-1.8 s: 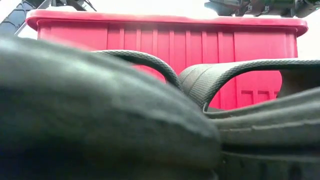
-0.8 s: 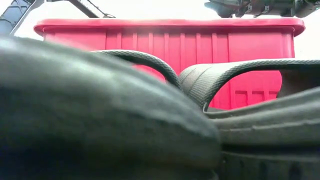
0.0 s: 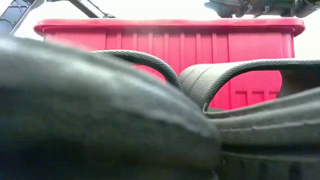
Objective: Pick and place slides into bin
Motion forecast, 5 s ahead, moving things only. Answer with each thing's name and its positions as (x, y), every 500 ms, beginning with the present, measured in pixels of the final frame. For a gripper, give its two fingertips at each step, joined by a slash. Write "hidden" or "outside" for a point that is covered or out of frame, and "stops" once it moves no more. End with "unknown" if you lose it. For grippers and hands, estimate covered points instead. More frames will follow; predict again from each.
left gripper: (127, 73)/(138, 70) (127, 73)/(138, 70) (123, 66)/(134, 64) (118, 57)/(130, 57) (118, 57)/(130, 57) (120, 62)/(133, 62) (111, 46)/(123, 45) (106, 21)/(120, 20) (113, 3)/(131, 6) outside outside

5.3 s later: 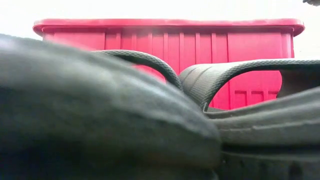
black slide sandal: (95, 115) (95, 115) (95, 115) (95, 115) (96, 118) (97, 120) (99, 121) (100, 118) (96, 99) (86, 45) (75, 3)
left gripper: outside outside outside (118, 22)/(122, 67) (108, 43)/(122, 71) (98, 63)/(122, 75) (111, 77)/(122, 67) (111, 80)/(122, 58) (103, 46)/(118, 42) (93, 0)/(110, 25) outside

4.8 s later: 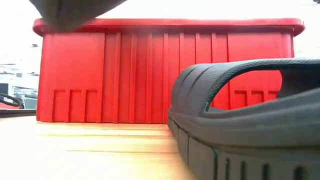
black slide sandal: (75, 3) hidden hidden hidden (124, 1) hidden hidden hidden hidden hidden hidden
left gripper: outside outside outside outside outside outside (140, 50)/(151, 50) (140, 50)/(151, 50) (147, 62)/(160, 62) (147, 73)/(160, 73) (146, 85)/(159, 85)
right gripper: outside outside outside outside (206, 6)/(227, 19) (209, 6)/(229, 19) (212, 5)/(231, 19) (213, 5)/(232, 19) (213, 6)/(232, 20) stops

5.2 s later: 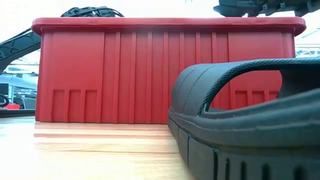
left gripper: (145, 90)/(158, 90) (145, 90)/(158, 90) (151, 77)/(163, 77) (152, 75)/(165, 75) (153, 74)/(167, 74) (153, 73)/(169, 73) (154, 66)/(171, 66) (154, 52)/(168, 51) (153, 33)/(157, 28) (151, 15)/(146, 5) outside
right gripper: (214, 8)/(232, 21) (213, 8)/(232, 21) (203, 28)/(220, 34) (205, 38)/(220, 43) (205, 40)/(220, 45) (205, 40)/(220, 45) (205, 40)/(220, 45) (206, 33)/(221, 37) (209, 17)/(223, 19) (213, 0)/(225, 0) outside

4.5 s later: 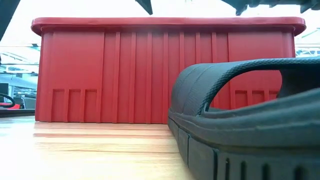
black slide sandal: (258, 123) (258, 123) (258, 123) (258, 123) (258, 123) (260, 128) (271, 120) (271, 115) (269, 108) hidden hidden
left gripper: (151, 15)/(146, 5) outside outside (199, 14)/(190, 5) (222, 39)/(202, 28) (242, 76)/(215, 85) (270, 40)/(238, 70) (275, 45)/(240, 67) (269, 49)/(238, 62) outside outside

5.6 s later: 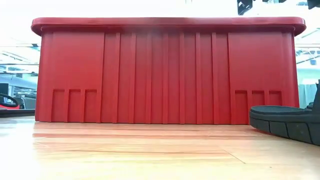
left gripper: outside outside outside (135, 53)/(146, 53) (137, 54)/(148, 54) (139, 57)/(151, 57) (142, 60)/(154, 60) (144, 59)/(156, 59) (144, 60)/(160, 60) (144, 53)/(161, 53) (140, 35)/(158, 35)
right gripper: outside (213, 0)/(225, 1) (210, 15)/(223, 17) (206, 30)/(221, 34) (206, 38)/(221, 43) (206, 38)/(221, 43) (207, 39)/(222, 44) (207, 39)/(222, 44) (205, 38)/(220, 43) (207, 39)/(222, 44) (200, 28)/(215, 35)

